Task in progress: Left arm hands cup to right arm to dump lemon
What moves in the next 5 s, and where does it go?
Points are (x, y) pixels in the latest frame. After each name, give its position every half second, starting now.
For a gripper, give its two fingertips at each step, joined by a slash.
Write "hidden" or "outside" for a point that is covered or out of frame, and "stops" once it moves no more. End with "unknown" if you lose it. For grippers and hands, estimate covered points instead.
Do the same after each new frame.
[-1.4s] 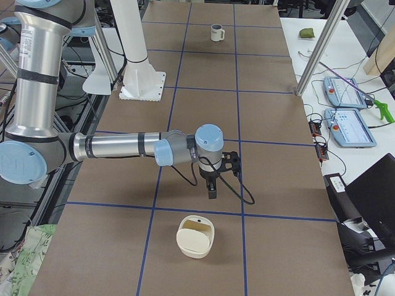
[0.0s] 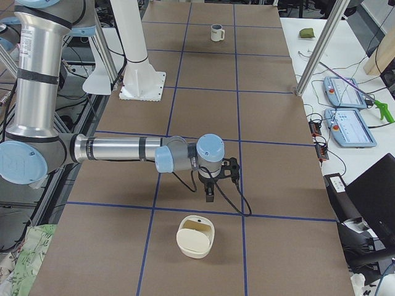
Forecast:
white mug: (217, 33) (217, 33) (217, 33) (217, 33) (217, 33) (217, 33) (218, 34) (223, 37) (228, 41) (232, 45) (233, 54)
robot's left gripper: outside/(221, 2) (222, 10)/(220, 15) (220, 17)/(218, 21) (220, 18)/(218, 23) (218, 23)/(216, 27) (218, 25)/(216, 28) (218, 28)/(218, 28) (225, 26)/(225, 26) (230, 30)/(231, 30) (229, 41)/(229, 42) (229, 51)/(229, 52)
robot's right gripper: (207, 178)/(209, 198) (209, 175)/(211, 196) (209, 175)/(211, 195) (208, 175)/(210, 195) (208, 174)/(210, 194) (207, 174)/(210, 194) (208, 173)/(211, 193) (214, 172)/(219, 192) (221, 162)/(229, 180) (232, 141)/(240, 158) (239, 122)/(247, 137)

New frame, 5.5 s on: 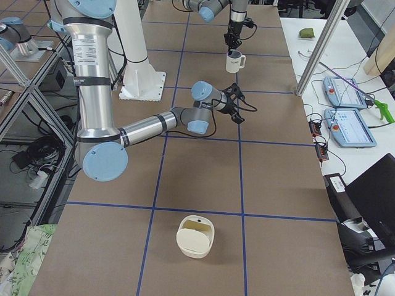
white mug: (235, 62) (235, 65) (234, 67) (233, 68) (232, 69) (230, 69) (228, 69) stops
robot's left gripper: (230, 56)/(230, 56) (229, 59)/(229, 59) (230, 60)/(230, 60) (230, 61)/(231, 61) (226, 63)/(226, 63) (224, 63)/(224, 63) (223, 63)/(223, 63) (221, 63)/(222, 63) (220, 62)/(221, 63) stops
robot's right gripper: (234, 103)/(241, 116) (225, 88)/(231, 99) (218, 76)/(224, 85) (216, 73)/(222, 82) (217, 70)/(223, 79) (218, 69)/(223, 78) (219, 69)/(224, 78) stops

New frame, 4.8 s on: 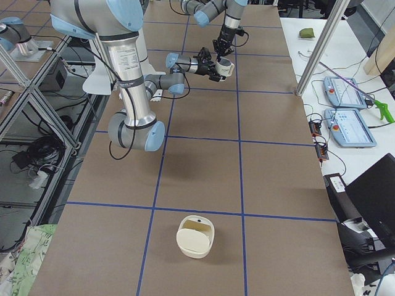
white mug: (225, 68) (228, 73) (232, 78) (235, 86) (236, 107) (236, 128) (228, 156) (220, 184) (214, 198) (209, 204) (204, 206)
robot's left gripper: (218, 63)/(219, 63) (217, 62)/(220, 63) (222, 50)/(233, 56) (231, 43)/(243, 48) (232, 44)/(244, 50) stops
robot's right gripper: (221, 69)/(226, 78) (222, 70)/(226, 78) (225, 72)/(228, 81) (233, 88)/(237, 97) (238, 116)/(241, 127) (228, 145)/(231, 159) (224, 169)/(223, 188) (222, 177)/(217, 196) (218, 192)/(211, 207) (217, 194)/(210, 205) (214, 197)/(208, 202)

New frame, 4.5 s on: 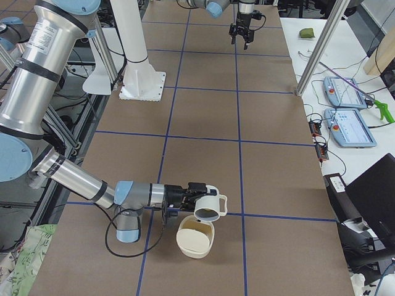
white mug: (209, 204) (204, 207) (199, 209) (194, 211) (196, 210) (199, 208) (206, 200) (220, 184) (243, 159) (254, 138) (252, 115)
robot's right gripper: (217, 194)/(210, 204) (214, 197)/(207, 202) (207, 201)/(201, 202) (203, 207)/(198, 204) (204, 209)/(199, 202) (209, 205)/(204, 197) (213, 200)/(208, 191) (224, 185)/(216, 179) (250, 158)/(238, 159) (260, 127)/(251, 140) (254, 106)/(251, 121)

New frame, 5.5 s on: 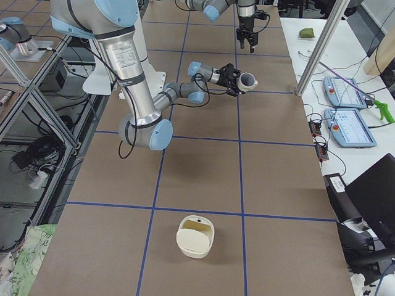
white mug: (247, 82) (242, 79) (237, 76) (232, 73) stops
robot's left gripper: (243, 50)/(252, 54) (239, 49)/(245, 54) (233, 51)/(237, 57) (227, 53)/(231, 61) (229, 57)/(235, 64) (229, 59)/(235, 66) (229, 60)/(234, 66) (229, 61)/(233, 67) (227, 62)/(231, 68) stops
robot's right gripper: (247, 81)/(246, 94) (237, 76)/(238, 87) (232, 74)/(234, 83) stops

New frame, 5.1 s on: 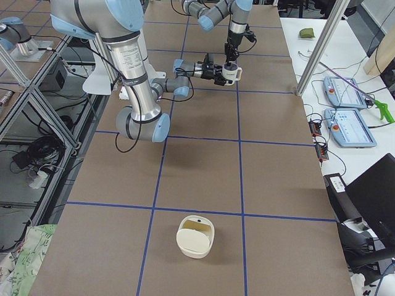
white mug: (231, 73) (231, 72) (232, 70) (231, 62) (230, 51) (226, 45) (221, 38) (219, 35) stops
robot's left gripper: (228, 65)/(229, 67) (228, 66)/(228, 66) (228, 64)/(228, 64) (233, 55)/(233, 55) (227, 43)/(227, 44) (221, 34)/(221, 34) (220, 30)/(220, 30) (220, 27)/(220, 27) (219, 25)/(218, 27) (225, 13)/(224, 17) (228, 5)/(227, 10)
robot's right gripper: (231, 73)/(233, 82) (232, 74)/(233, 83) (230, 76)/(232, 85) (231, 82)/(233, 91) (240, 86)/(243, 97) (249, 96)/(254, 109) (255, 106)/(261, 121) (257, 112)/(264, 127) (256, 114)/(263, 129) (256, 121)/(263, 137) (253, 146)/(262, 163)

